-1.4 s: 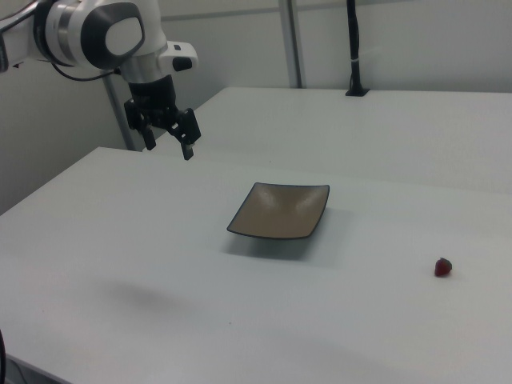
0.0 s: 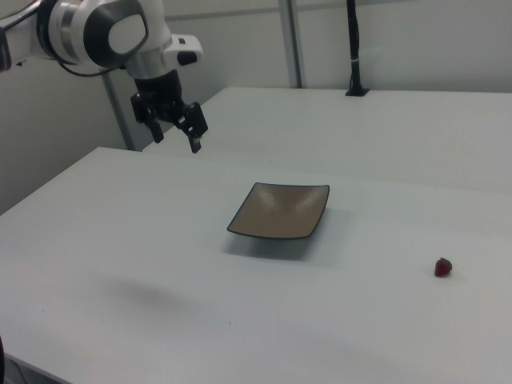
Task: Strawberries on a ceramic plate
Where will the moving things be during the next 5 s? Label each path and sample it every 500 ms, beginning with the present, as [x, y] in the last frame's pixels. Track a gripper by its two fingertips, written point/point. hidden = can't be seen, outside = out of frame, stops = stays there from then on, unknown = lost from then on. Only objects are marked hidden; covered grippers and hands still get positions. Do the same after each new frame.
red strawberry: [443, 267] [443, 267] [443, 267] [443, 267] [443, 267] [443, 267] [443, 267] [443, 267] [442, 265] [435, 237] [390, 210]
gripper: [196, 151]/[162, 142] [219, 148]/[186, 137] [287, 163]/[255, 149] [343, 186]/[312, 170] [388, 212]/[357, 193] [426, 244]/[395, 223] [444, 265]/[413, 243] [455, 270]/[428, 251] [450, 267]/[439, 260] [450, 252]/[439, 245] [407, 203]/[396, 198]

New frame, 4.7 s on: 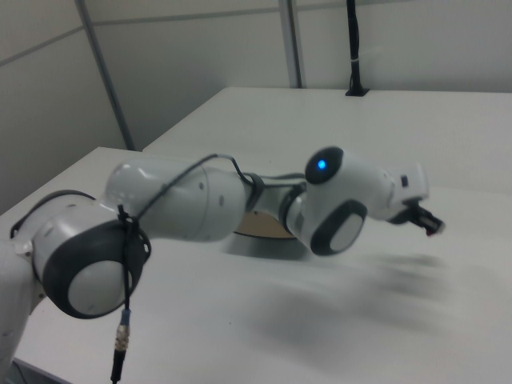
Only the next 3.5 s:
red strawberry: [432, 228] [369, 201] [323, 192] [298, 203] [275, 213] stops
gripper: [442, 229]/[431, 223] [384, 199]/[374, 194] [312, 192]/[302, 189] [287, 205]/[277, 202] [291, 205]/[268, 200] [280, 194]/[248, 186] [237, 176]/[200, 167] [167, 153]/[129, 144]

